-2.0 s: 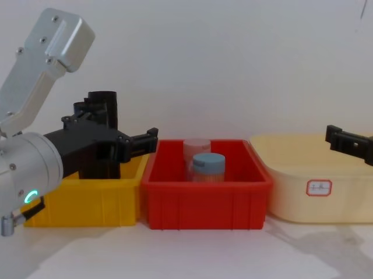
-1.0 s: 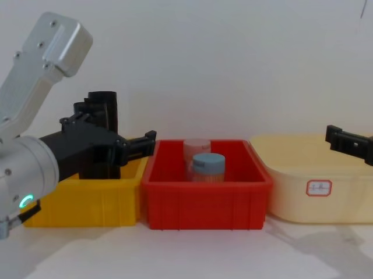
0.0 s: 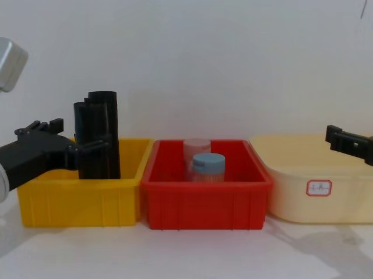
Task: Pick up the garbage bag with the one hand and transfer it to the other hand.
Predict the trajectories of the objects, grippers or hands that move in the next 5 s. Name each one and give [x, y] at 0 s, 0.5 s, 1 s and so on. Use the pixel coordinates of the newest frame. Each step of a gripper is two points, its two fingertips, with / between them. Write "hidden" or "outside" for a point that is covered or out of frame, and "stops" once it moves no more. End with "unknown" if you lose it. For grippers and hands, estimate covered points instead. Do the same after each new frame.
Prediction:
black garbage bag roll: [93, 152] [93, 152] [93, 152] [94, 152] [99, 144] [112, 107] [143, 65] [184, 49] [225, 52] [267, 56] [276, 59]
robot's left gripper: [64, 121]/[109, 138] [54, 123]/[98, 135] [64, 124]/[106, 134] [87, 124]/[122, 133] [98, 121]/[119, 125] [112, 78]/[132, 82] [144, 29]/[164, 31] [189, 6]/[208, 6] [240, 10]/[258, 7] [271, 19]/[288, 14] [280, 23]/[296, 17]

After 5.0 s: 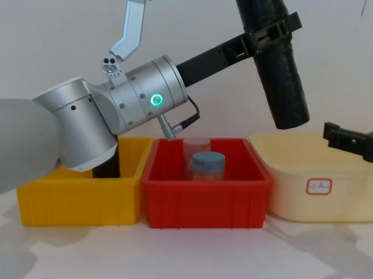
black garbage bag roll: [276, 59] [278, 60] [278, 61] [278, 61] [278, 61] [278, 60] [278, 59] [309, 89] [340, 118] [371, 147] [358, 162]
robot's left gripper: [280, 23]/[296, 17] [282, 24]/[299, 18] [283, 24]/[300, 18] [283, 24]/[300, 18] [283, 24]/[300, 18] [283, 24]/[300, 18] [283, 24]/[301, 18] [276, 27]/[308, 15] [275, 27]/[308, 15] [275, 27]/[308, 15] [271, 26]/[304, 15]
robot's right gripper: [325, 131]/outside [302, 121]/[351, 103] [283, 119]/[328, 96] [275, 114]/[319, 92] [267, 113]/[308, 91] [254, 105]/[288, 87] [258, 95]/[278, 85] [263, 86]/[283, 77] [302, 84]/[322, 76] [355, 100]/outside [363, 102]/outside

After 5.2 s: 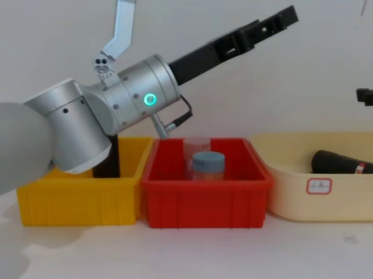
blue-lidded toothpick jar: [209, 178] [209, 178] [209, 178] [209, 178] [209, 178] [209, 178] [209, 178] [209, 178] [209, 178] [209, 178] [231, 153]
robot's left gripper: [261, 22]/[294, 11] [205, 13]/[238, 3] [157, 3]/outside outside outside stops
robot's right gripper: [358, 95]/outside [322, 93]/[356, 74] [274, 99]/[305, 81] [234, 116]/[261, 97] [206, 139]/[230, 119] [196, 148]/[218, 127] [197, 154]/[220, 134] [204, 162]/[227, 141] [204, 170]/[226, 148] [199, 178]/[217, 158] [198, 171]/[212, 156]

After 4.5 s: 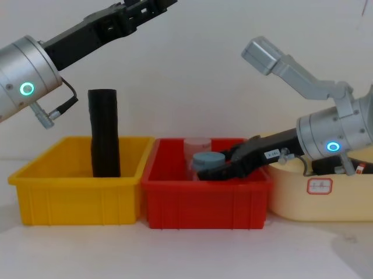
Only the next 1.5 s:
blue-lidded toothpick jar: [209, 178] [231, 153] [253, 128] [274, 103]
robot's right gripper: [199, 178]/[217, 158] [198, 171]/[212, 156] [211, 136]/[228, 124] [262, 95]/[281, 84]

